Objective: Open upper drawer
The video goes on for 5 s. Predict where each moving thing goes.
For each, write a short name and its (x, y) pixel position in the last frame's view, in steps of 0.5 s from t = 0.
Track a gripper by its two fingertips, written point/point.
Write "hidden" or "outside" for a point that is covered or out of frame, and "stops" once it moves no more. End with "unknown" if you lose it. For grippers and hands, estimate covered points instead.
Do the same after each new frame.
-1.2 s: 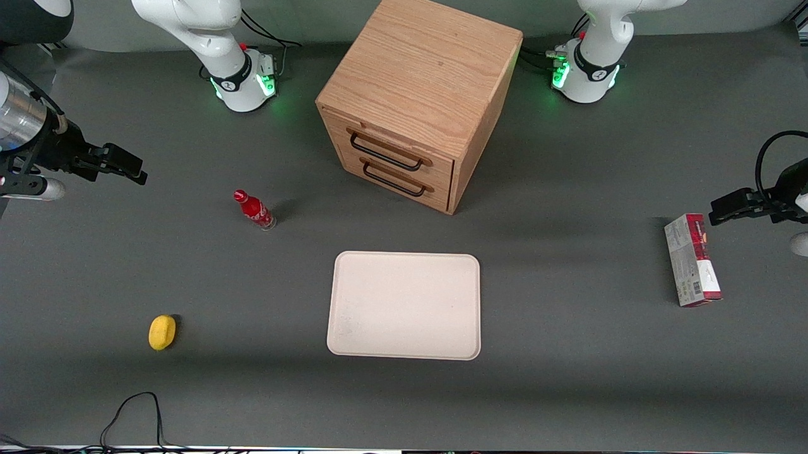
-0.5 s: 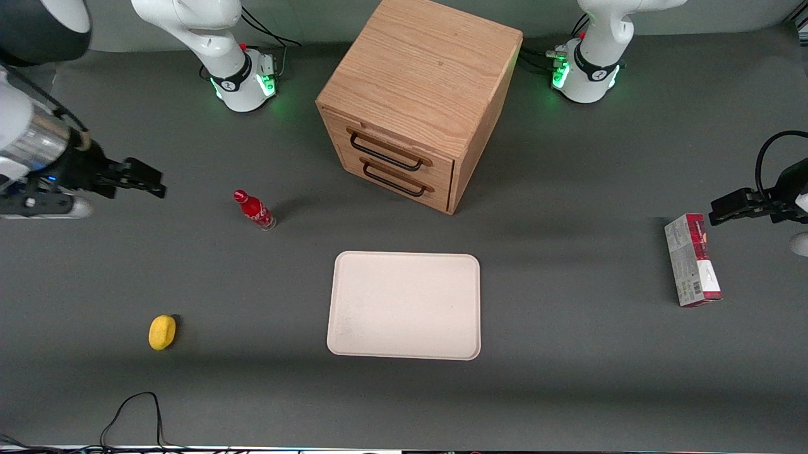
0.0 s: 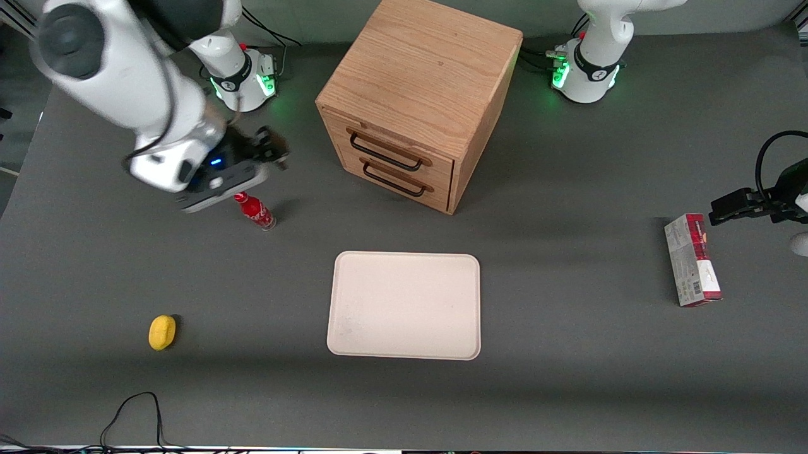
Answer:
wooden upper drawer with black handle: (407, 108) (407, 108) (407, 108) (407, 108) (407, 108) (402, 117) (396, 130) (382, 156) (369, 182) (364, 190) (364, 190)
gripper: (240, 185)/(284, 164) (317, 161)/(350, 126) (345, 168)/(371, 131) (360, 178)/(382, 142) (363, 181)/(384, 147) (362, 190)/(382, 157) (348, 215)/(368, 181) (323, 249)/(344, 214) (304, 272)/(328, 238) (290, 287)/(316, 251) (214, 294)/(250, 261)

